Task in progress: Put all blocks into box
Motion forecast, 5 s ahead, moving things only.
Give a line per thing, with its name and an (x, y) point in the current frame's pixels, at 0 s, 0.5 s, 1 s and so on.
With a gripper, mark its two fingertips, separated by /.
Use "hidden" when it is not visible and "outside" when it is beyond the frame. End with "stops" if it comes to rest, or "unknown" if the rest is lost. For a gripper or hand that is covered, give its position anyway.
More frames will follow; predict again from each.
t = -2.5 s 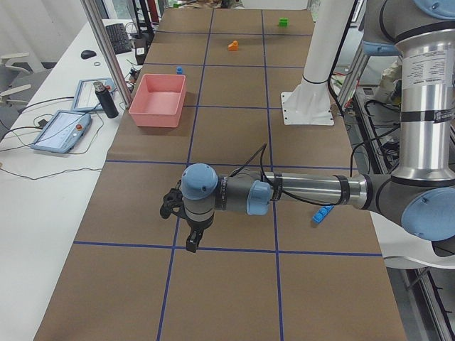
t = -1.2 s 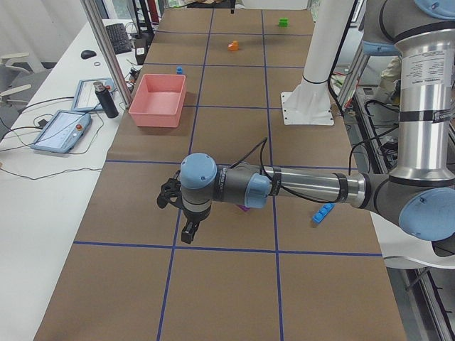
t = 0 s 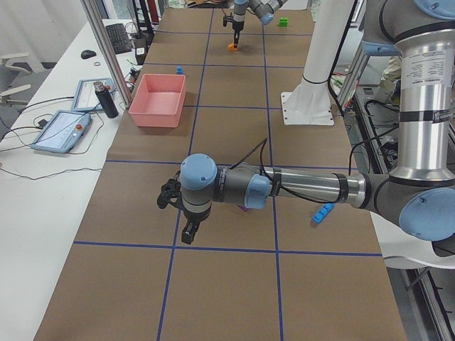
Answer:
orange block: (232, 47) (214, 43) (195, 45) (176, 58) (157, 72) (160, 84) (165, 95) stops
purple block: (240, 201) (240, 201) (240, 201) (240, 201) (240, 201) (240, 201) (240, 201) (240, 201) (240, 201) (235, 195) (227, 183)
robot's left gripper: (190, 239)/(201, 215) (190, 239)/(201, 215) (188, 237)/(200, 214) (184, 233)/(196, 210) (169, 221)/(183, 199) (170, 203)/(185, 184) (192, 205)/(207, 189) (215, 206)/(229, 192) (227, 204)/(241, 191) (232, 206)/(243, 195) (235, 201)/(239, 195)
robot's right gripper: (235, 48)/(235, 45) (224, 43)/(224, 41) (191, 42)/(192, 41) (165, 52)/(166, 50) (157, 71)/(159, 68) (162, 85)/(166, 78) (163, 85)/(168, 76) (164, 81)/(170, 72) (164, 81)/(170, 72) (165, 81)/(170, 72) (163, 76)/(168, 67)

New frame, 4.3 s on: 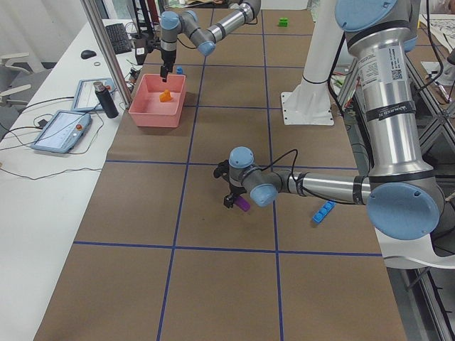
purple block: (240, 201) (231, 189) (223, 176) (204, 153) (176, 120) (150, 91) (155, 107) stops
robot's left gripper: (230, 206)/(243, 192) (235, 204)/(240, 198) (229, 192)/(232, 186) (199, 151)/(200, 145) (164, 105)/(163, 100) (150, 93)/(149, 88) (155, 93)/(155, 83) (157, 91)/(157, 80) (159, 90)/(159, 79) (158, 89)/(160, 77) (154, 110)/(160, 97)
robot's right gripper: (165, 81)/(170, 72) (164, 79)/(169, 70) (162, 71)/(167, 62) (165, 59)/(168, 51) (170, 56)/(172, 48) (174, 59)/(176, 51) (178, 65)/(180, 56) (179, 74)/(181, 66) (178, 74)/(179, 70) (166, 64)/(168, 62) (156, 64)/(159, 62)

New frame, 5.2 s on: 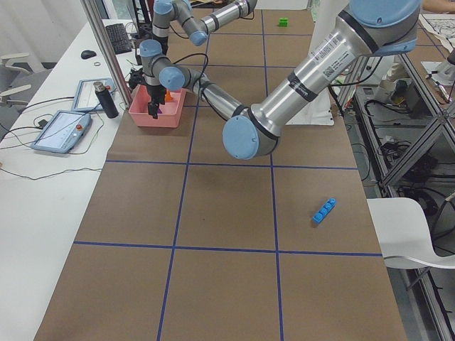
robot's left gripper: (158, 123)/(165, 110) (183, 146)/(190, 131) (218, 176)/(223, 159) (263, 207)/(264, 187) (298, 212)/(296, 193) (320, 217)/(317, 199) (323, 222)/(321, 204) (324, 221)/(323, 203) (328, 218)/(327, 200) (329, 218)/(328, 202) (330, 218)/(329, 203)
robot's right gripper: (156, 69)/(160, 66) (157, 69)/(165, 62) (162, 63)/(169, 55) (165, 61)/(172, 53) (168, 59)/(174, 51) (169, 57)/(175, 49) stops

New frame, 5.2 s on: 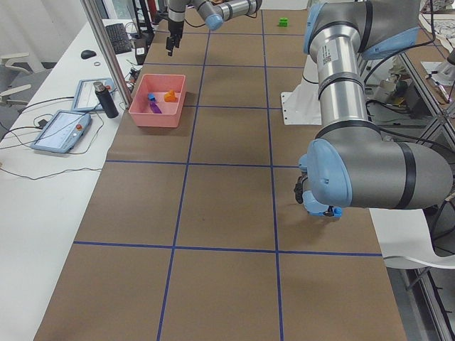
long blue block: (326, 212) (328, 201) (316, 183) (278, 150) (241, 118) (211, 106) (187, 107) (166, 107) stops
robot's left gripper: (330, 216)/(330, 206) (331, 209)/(330, 203) (323, 180)/(322, 173) (280, 146)/(279, 139) (236, 113)/(235, 106) (193, 91)/(192, 85) (164, 89)/(164, 84) (161, 94)/(163, 80) (156, 109)/(160, 94) (153, 123)/(159, 108) (154, 124)/(160, 108)
robot's right gripper: (170, 55)/(177, 47) (170, 54)/(176, 46) (168, 50)/(173, 42) (169, 43)/(173, 35) (175, 40)/(178, 31) (190, 36)/(191, 28) (211, 31)/(211, 23) (234, 22)/(234, 14) (256, 18)/(256, 11) (274, 19)/(273, 13) (279, 20)/(278, 14)

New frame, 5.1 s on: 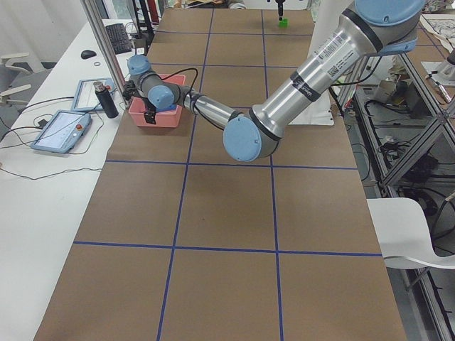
green block: (283, 22) (283, 23) (279, 23) (272, 23) (263, 22) (238, 26) (204, 36) (172, 48) (159, 67) hidden hidden
robot's left gripper: (154, 123)/(160, 108) (154, 123)/(161, 107) (154, 121)/(160, 106) (153, 121)/(160, 106) (153, 122)/(160, 107) (156, 127)/(162, 111) (157, 130)/(163, 114) stops
robot's right gripper: (280, 21)/(279, 15) (281, 24)/(279, 19) (282, 25)/(281, 22) (279, 25)/(278, 23) (260, 25)/(259, 23) (223, 29)/(223, 26) (191, 33)/(190, 30) (167, 50)/(168, 47) (157, 68)/(158, 65) (159, 83)/(161, 79) (159, 82)/(162, 73)

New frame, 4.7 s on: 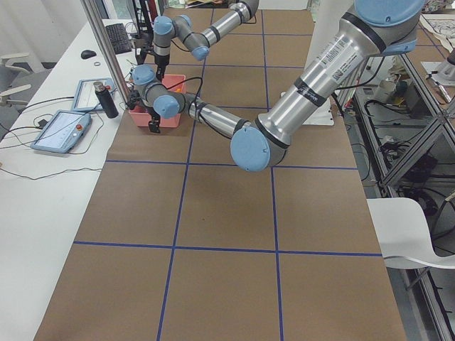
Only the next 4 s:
robot's left gripper: (158, 132)/(164, 116) (156, 136)/(162, 121) (148, 166)/(158, 150) (148, 205)/(159, 185) (180, 232)/(188, 208) (196, 239)/(202, 214) (199, 238)/(205, 213) stops
robot's right gripper: (159, 84)/(162, 78) (158, 77)/(162, 68) (166, 57)/(169, 48) (183, 41)/(183, 33) (203, 22)/(203, 15) (218, 11)/(218, 5) (221, 10)/(221, 4) stops

